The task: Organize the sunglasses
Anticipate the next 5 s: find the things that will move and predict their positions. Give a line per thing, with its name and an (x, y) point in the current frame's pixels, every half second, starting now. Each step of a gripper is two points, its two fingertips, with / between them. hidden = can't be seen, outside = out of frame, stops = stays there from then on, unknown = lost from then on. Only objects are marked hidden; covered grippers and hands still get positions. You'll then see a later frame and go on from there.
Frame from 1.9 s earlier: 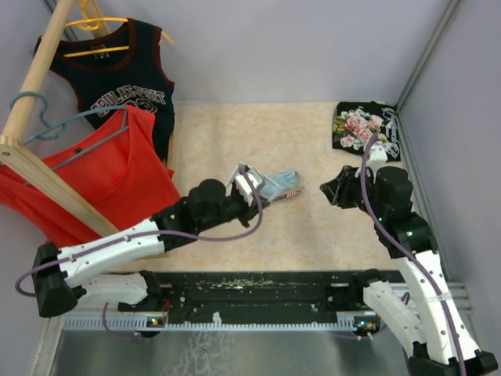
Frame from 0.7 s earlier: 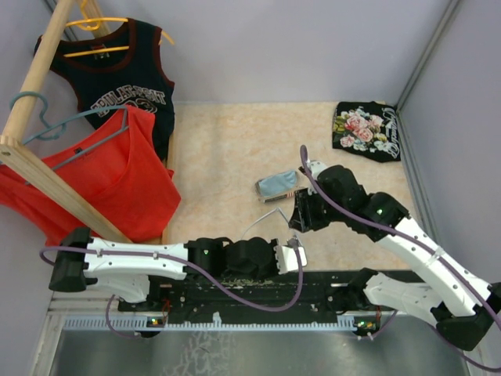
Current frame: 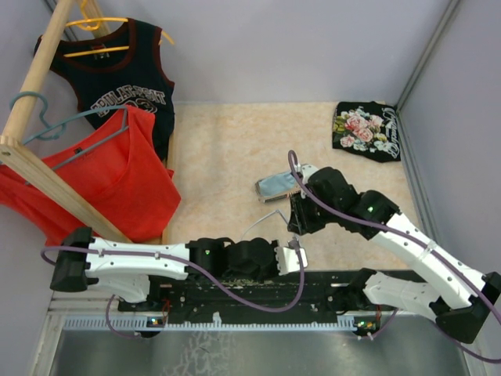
white-framed sunglasses: (280, 234) (281, 235) (281, 235) (282, 234) (286, 233) (292, 230) (296, 228) (297, 225) (296, 220) (297, 210) (296, 200)
robot's left gripper: (288, 263)/(288, 263) (289, 264)/(289, 264) (289, 264)/(289, 264) (290, 264)/(290, 264) (289, 258)/(291, 269) (281, 232)/(289, 256) (228, 164)/(245, 175) (239, 174)/(253, 183) (251, 185)/(262, 195) (261, 199)/(272, 210) (269, 205)/(279, 216)
robot's right gripper: (289, 228)/(295, 225) (290, 232)/(295, 229) (292, 233)/(296, 230) (293, 232)/(295, 232) (295, 231)/(295, 231) (302, 224)/(303, 224) (306, 222)/(306, 222) (306, 219)/(306, 219) (305, 217)/(306, 217) (306, 207)/(307, 206) (303, 197)/(304, 197)

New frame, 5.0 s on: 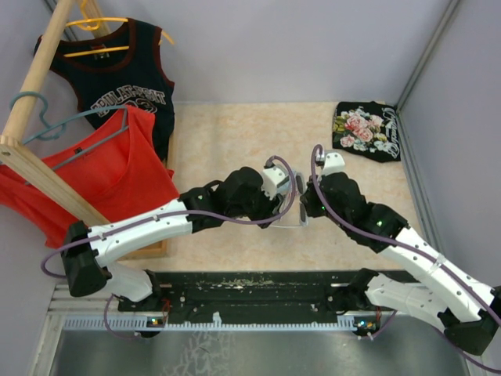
white-framed sunglasses: (296, 200) (290, 201) (291, 201) (293, 193) (296, 181) (299, 171) (298, 179) (297, 185) (296, 189) (296, 194) (314, 193)
robot's left gripper: (269, 205)/(280, 216) (274, 205)/(284, 215) (275, 203)/(286, 214) (254, 183)/(268, 194) (255, 206)/(267, 219) (267, 202)/(279, 216) (263, 194)/(277, 206) (262, 186)/(275, 198) (267, 178)/(280, 190) (269, 181)/(281, 192) (249, 178)/(267, 190)
robot's right gripper: (303, 196)/(304, 196) (296, 194)/(297, 194) (293, 196)/(294, 196) (318, 191)/(319, 191) (316, 163)/(317, 163) (306, 169)/(306, 169) (302, 178)/(303, 177) (296, 184)/(297, 184) (294, 189)/(295, 189) (295, 190)/(296, 190) (318, 191)/(318, 191)

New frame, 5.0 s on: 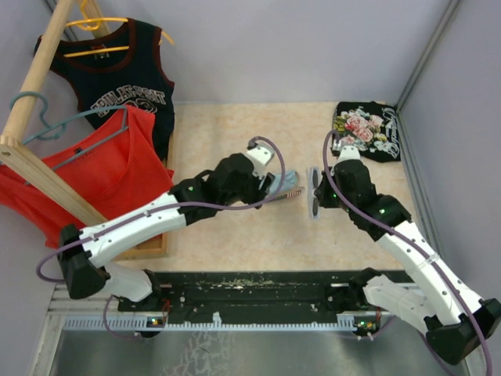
white-framed sunglasses: (314, 193) (320, 199) (318, 191) (317, 178) (325, 175) (330, 178) (335, 182) (337, 186) (337, 189) stops
robot's left gripper: (250, 179)/(267, 190) (240, 183)/(259, 189) (241, 197)/(260, 202) (239, 202)/(258, 207) (239, 201)/(260, 201) (252, 205)/(271, 190) (267, 216)/(280, 199) (270, 210)/(281, 193) (272, 206)/(279, 193) (270, 202)/(276, 193) (265, 193)/(270, 187)
robot's right gripper: (317, 191)/(318, 191) (322, 201)/(323, 201) (321, 187)/(322, 187) (322, 172)/(323, 172) (327, 178)/(328, 178) (334, 176)/(335, 176) (339, 180)/(340, 180) (341, 185)/(342, 186) (341, 189)/(342, 189) stops

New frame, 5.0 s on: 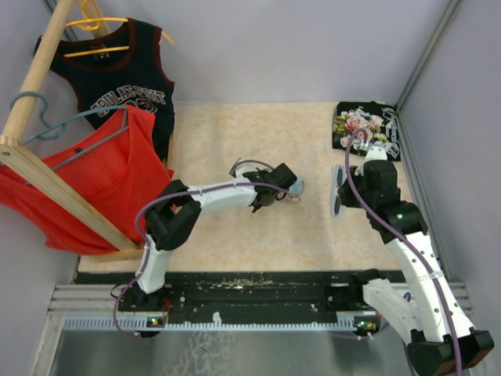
white-framed sunglasses: (337, 191) (337, 191) (337, 191) (330, 194) (317, 204) (301, 213) (286, 217) (274, 216) (263, 216) (261, 218) (261, 220)
glasses case with striped edge: (279, 186) (278, 186) (279, 185) (277, 186) (255, 199) (252, 212) (251, 220) stops
light blue cleaning cloth: (283, 182) (284, 182) (285, 182) (282, 186) (258, 199) (255, 213) (254, 221) stops
robot's left gripper: (265, 193)/(270, 186) (265, 185)/(269, 182) (265, 179)/(267, 178) (265, 175)/(267, 175) (244, 184)/(246, 185) (238, 203)/(239, 204) (240, 206)/(241, 207) (241, 207)/(243, 208) (242, 208)/(243, 208) stops
robot's right gripper: (340, 190)/(341, 190) (340, 190)/(341, 190) (340, 190)/(341, 190) (333, 193)/(334, 193) (319, 203)/(319, 203) (306, 211)/(307, 211) (285, 217)/(285, 217) (274, 215)/(275, 215) (265, 212)/(265, 212) (263, 216)/(264, 216) (262, 220)/(262, 220)

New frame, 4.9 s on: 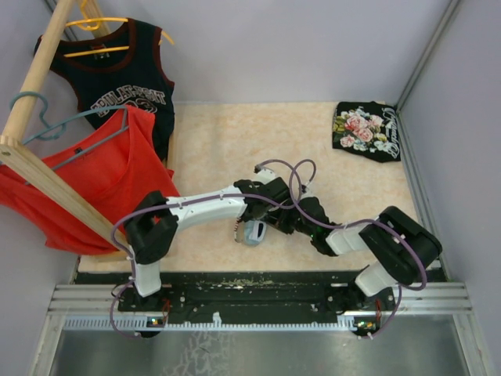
white-framed sunglasses: (261, 220) (261, 221) (261, 222) (262, 222) (262, 219) (259, 217) (257, 219) (253, 220) (252, 221) stops
robot's left gripper: (240, 209)/(245, 211) (239, 211)/(247, 213) (235, 210)/(247, 213) (241, 215)/(250, 216) (243, 218)/(248, 219) (239, 216)/(243, 216) (235, 217)/(239, 217) stops
robot's right gripper: (262, 218)/(263, 219) (261, 220)/(262, 220) (262, 220)/(262, 220) (262, 220)/(263, 220) (263, 219)/(264, 219) (259, 213)/(260, 214) (258, 217)/(259, 218) (254, 219)/(254, 219) (251, 223)/(251, 223) (251, 222)/(252, 222) (253, 220)/(255, 221)

